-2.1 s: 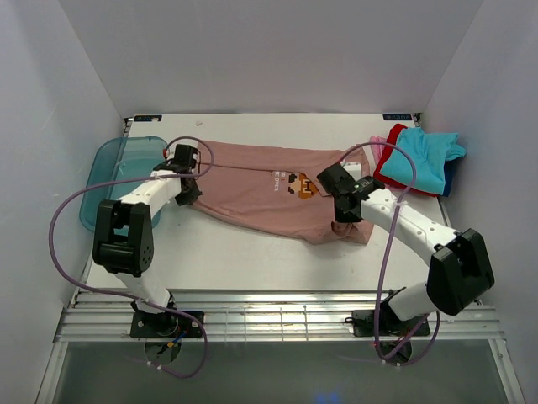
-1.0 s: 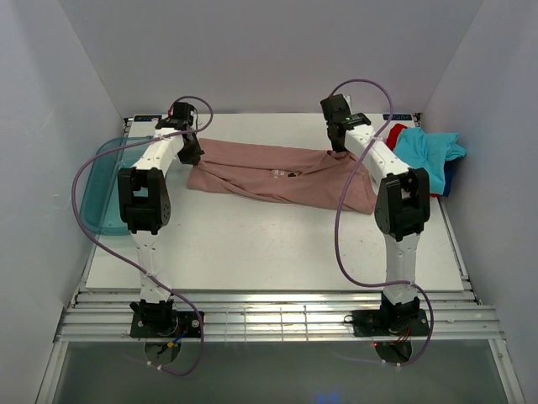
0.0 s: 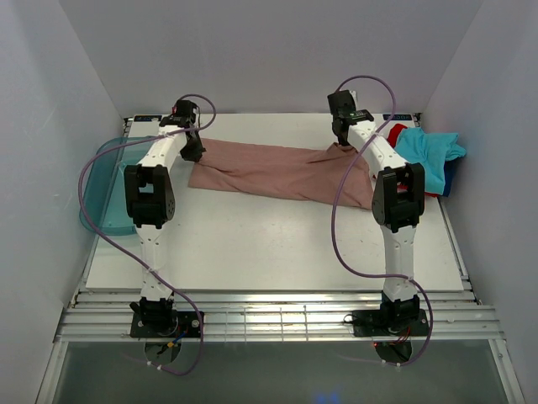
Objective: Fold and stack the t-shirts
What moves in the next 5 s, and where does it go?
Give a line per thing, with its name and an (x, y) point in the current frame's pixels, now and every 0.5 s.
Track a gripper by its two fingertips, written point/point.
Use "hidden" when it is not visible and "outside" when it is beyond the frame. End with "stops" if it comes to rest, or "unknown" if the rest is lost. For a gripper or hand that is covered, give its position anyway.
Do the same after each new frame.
robot's left gripper: (196, 161)/(197, 161) (179, 162)/(194, 156) (206, 186)/(206, 186) (203, 185)/(203, 185) (200, 186)/(200, 186) (195, 203)/(195, 203) (189, 220)/(189, 220) (209, 177)/(209, 177) (212, 199)/(212, 199) stops
robot's right gripper: (355, 142)/(358, 142) (351, 146)/(369, 143) (353, 178)/(353, 178) (349, 198)/(349, 198) (350, 198)/(350, 198) (356, 196)/(356, 196) (360, 194)/(360, 194) (356, 167)/(363, 167) (336, 146)/(345, 146) (326, 142)/(336, 141) (325, 156)/(328, 155)

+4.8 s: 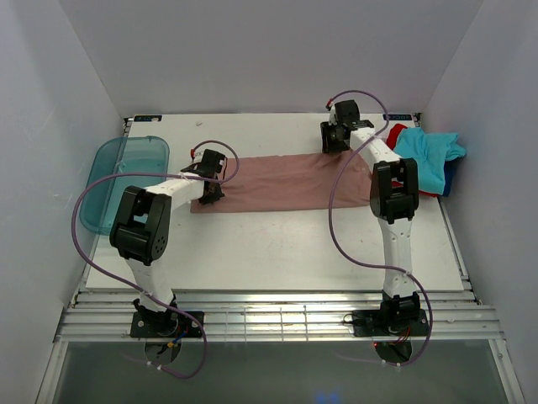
robot's right gripper: (323, 151)/(333, 150) (323, 156)/(325, 155) (315, 149)/(318, 149) (315, 149)/(322, 148) (322, 151)/(324, 150) (321, 155)/(326, 154) (322, 155)/(322, 155) (319, 142)/(319, 142) (315, 146)/(325, 143) (319, 156)/(325, 154) (323, 159)/(323, 158)

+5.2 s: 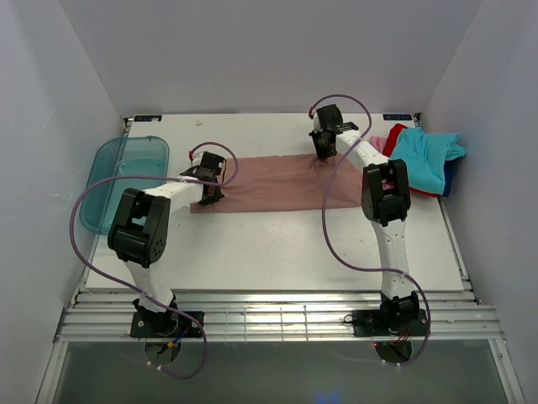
dusty pink t-shirt: (288, 181) (288, 181) (288, 181) (288, 181) (287, 181) (286, 182) (278, 189) (268, 196) (272, 210) (276, 211) (278, 211)
robot's left gripper: (212, 201)/(212, 201) (212, 201)/(212, 201) (211, 201)/(211, 201) (212, 201)/(212, 201) (211, 202)/(211, 202) (210, 205)/(210, 205) (212, 224)/(212, 224) (242, 252)/(242, 252) (283, 271)/(283, 271) (322, 234)/(322, 234) (254, 236)/(276, 239)
robot's right gripper: (322, 158)/(322, 158) (321, 152)/(322, 152) (319, 150)/(320, 150) (312, 150)/(324, 149) (336, 124)/(349, 123) (341, 184)/(341, 184) (338, 181)/(338, 181) (317, 154)/(317, 154) (292, 151)/(293, 151) (304, 139)/(316, 139) (294, 195)/(313, 189)

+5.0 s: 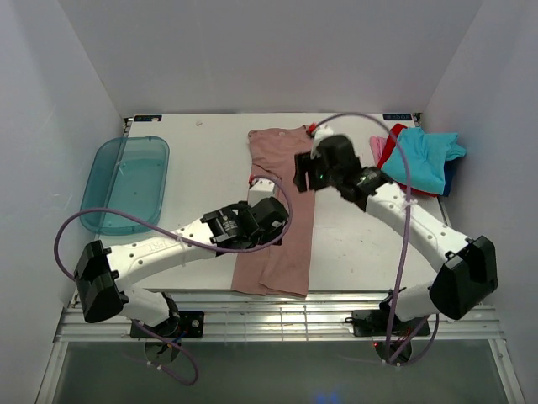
dusty pink t-shirt: (278, 211) (278, 211) (278, 211) (278, 211) (278, 212) (284, 220) (287, 203) (286, 194) (286, 188) stops
robot's left gripper: (258, 230)/(279, 233) (229, 269)/(254, 269) (226, 283)/(250, 283) (230, 282)/(253, 282) (239, 284)/(243, 284) (243, 295)/(243, 295) (272, 253)/(273, 253) (264, 224)/(264, 224) (262, 193)/(262, 193) (264, 189)/(265, 189) (247, 159)/(265, 157)
robot's right gripper: (296, 180)/(314, 174) (298, 266)/(319, 261) (292, 290)/(310, 285) (295, 292)/(311, 288) (296, 289)/(303, 288) (307, 302)/(308, 302) (302, 264)/(302, 264) (312, 228)/(313, 228) (304, 194)/(304, 194) (312, 190)/(312, 190) (308, 165)/(323, 160)

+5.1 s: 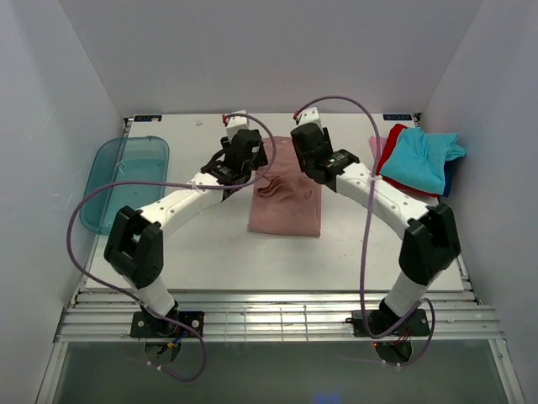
dusty pink t-shirt: (286, 185) (286, 185) (286, 185) (286, 194) (285, 202) (285, 202) (285, 202) (285, 202) (285, 202) (288, 211) (292, 225)
robot's left gripper: (244, 156)/(262, 153) (275, 217)/(275, 217) (273, 225)/(273, 225) (276, 236)/(276, 236) (274, 246)/(274, 246) (253, 219)/(278, 218) (235, 247)/(259, 246) (243, 242)/(264, 241) (247, 246)/(265, 245) (258, 247)/(258, 247) (255, 281)/(255, 281)
robot's right gripper: (309, 159)/(324, 154) (288, 192)/(288, 192) (276, 197)/(276, 197) (268, 190)/(268, 190) (286, 166)/(287, 166) (302, 210)/(326, 204) (308, 241)/(332, 237) (308, 247)/(331, 244) (303, 244)/(324, 242) (311, 247)/(312, 247) (316, 283)/(317, 283)

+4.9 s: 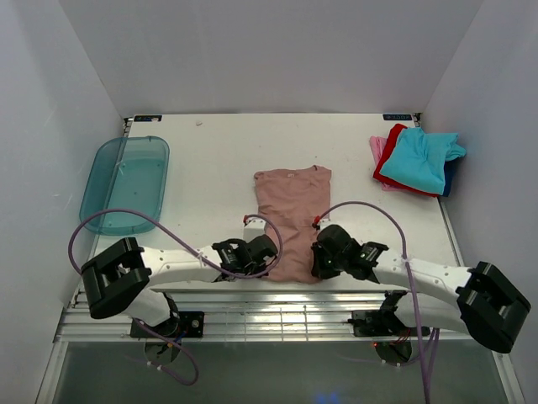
dusty pink t-shirt: (293, 224) (288, 226) (288, 212) (291, 207) (291, 203) (290, 202) stops
robot's left gripper: (262, 269)/(262, 269) (259, 260)/(259, 260) (249, 221)/(249, 221) (260, 198)/(260, 198) (257, 186)/(257, 186) (243, 156)/(261, 152) (276, 194)/(276, 194) (280, 205)/(280, 205) (278, 211)/(278, 211) (276, 206)/(276, 206) (272, 203)/(272, 203)
robot's right gripper: (313, 271)/(314, 271) (313, 255)/(313, 255) (318, 223)/(318, 222) (323, 199)/(323, 199) (317, 185)/(317, 185) (313, 162)/(339, 157) (306, 186)/(306, 186) (295, 199)/(295, 199) (295, 156)/(295, 156) (297, 186)/(321, 181) (311, 203)/(331, 204)

